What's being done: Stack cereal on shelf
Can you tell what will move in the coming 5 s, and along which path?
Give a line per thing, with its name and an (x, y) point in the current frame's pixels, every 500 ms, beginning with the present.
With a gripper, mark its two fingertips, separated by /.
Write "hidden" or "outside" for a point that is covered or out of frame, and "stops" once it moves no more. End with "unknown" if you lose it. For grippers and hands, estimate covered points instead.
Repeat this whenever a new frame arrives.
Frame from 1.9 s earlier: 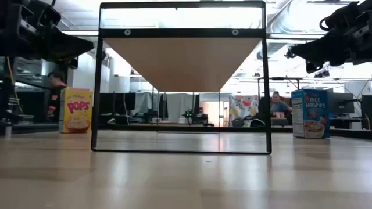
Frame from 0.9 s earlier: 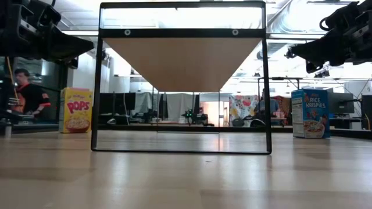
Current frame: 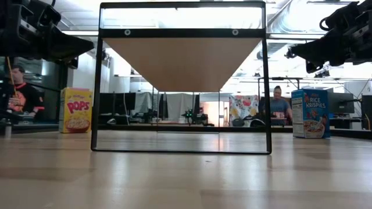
blue Rice Krispies cereal box: (310, 113) (310, 113) (310, 113) (310, 113) (310, 113) (310, 113) (309, 113) (308, 113) (309, 113) (300, 101) (263, 60)
robot's right gripper: (291, 51)/(291, 51) (291, 51)/(291, 51) (291, 51)/(291, 51) (290, 26)/(290, 26) (275, 20)/(276, 25) (300, 62)/(300, 62) (313, 86)/(301, 79) (313, 98)/(300, 92) (312, 103)/(302, 100) (319, 100)/(313, 99) (268, 47)/(266, 47)

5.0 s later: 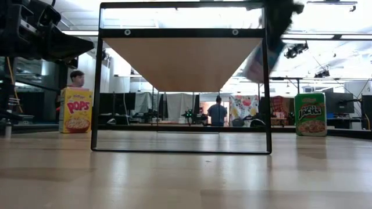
blue Rice Krispies cereal box: (263, 60) (223, 30) hidden hidden hidden hidden hidden hidden hidden hidden hidden
robot's right gripper: (268, 47)/(266, 47) (228, 31)/(226, 29) (222, 49)/(220, 47) (223, 51)/(220, 49) (223, 51)/(218, 47) (214, 35)/(211, 31) (227, 20)/(225, 21) (236, 41)/(236, 41) (227, 60)/(227, 60) (222, 57)/(222, 57) (215, 61)/(215, 61)

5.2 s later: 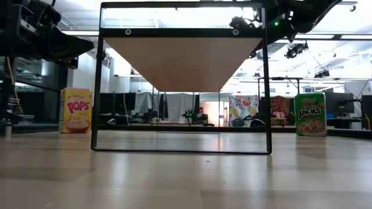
blue Rice Krispies cereal box: hidden hidden hidden hidden hidden hidden hidden (221, 73) (260, 123) stops
robot's right gripper: (216, 61)/(216, 61) (219, 62)/(219, 62) (181, 39)/(181, 39) (169, 57)/(169, 57) (177, 62)/(177, 62) (182, 63)/(182, 63) (196, 59)/(196, 59) (208, 55)/(208, 55) (226, 46)/(226, 46) (262, 63)/(262, 63) (258, 92)/(259, 90)

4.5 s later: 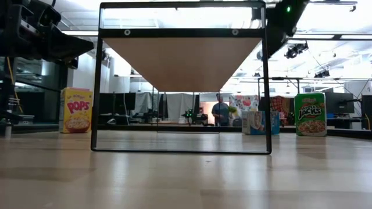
blue Rice Krispies cereal box: (260, 123) (260, 123) (260, 123) (260, 123) (261, 120) (259, 97) (233, 52) (203, 31) hidden hidden hidden
robot's right gripper: (262, 63)/(262, 63) (258, 92)/(259, 90) (258, 111)/(250, 105) (257, 122)/(247, 116) (256, 119)/(252, 116) (257, 92)/(254, 90) (225, 44)/(223, 42) (204, 24)/(201, 23) (206, 43)/(204, 42) (211, 42)/(209, 41) (226, 45)/(225, 49)

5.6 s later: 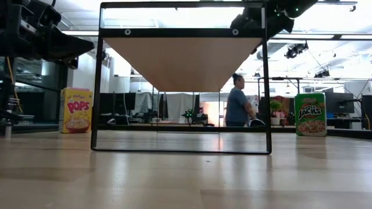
robot's right gripper: (223, 58)/(221, 63) (222, 53)/(218, 59) (216, 55)/(213, 58) (215, 50)/(211, 55) (207, 42)/(205, 47) (201, 32)/(199, 37) (201, 40)/(205, 47) (200, 38)/(206, 49) (200, 39)/(206, 49) (194, 58)/(200, 66) (193, 63)/(198, 68)

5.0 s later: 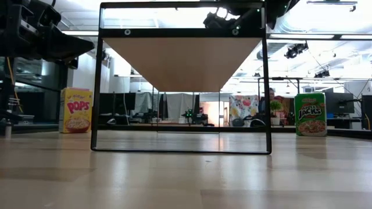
robot's right gripper: (193, 63)/(198, 68) (200, 39)/(202, 40) (235, 40)/(236, 42) (226, 34)/(228, 37) (229, 39)/(231, 41) (229, 39)/(230, 42) (223, 37)/(225, 42) (203, 31)/(206, 37) (199, 22)/(200, 27) (223, 32)/(222, 32) (190, 37)/(190, 37)

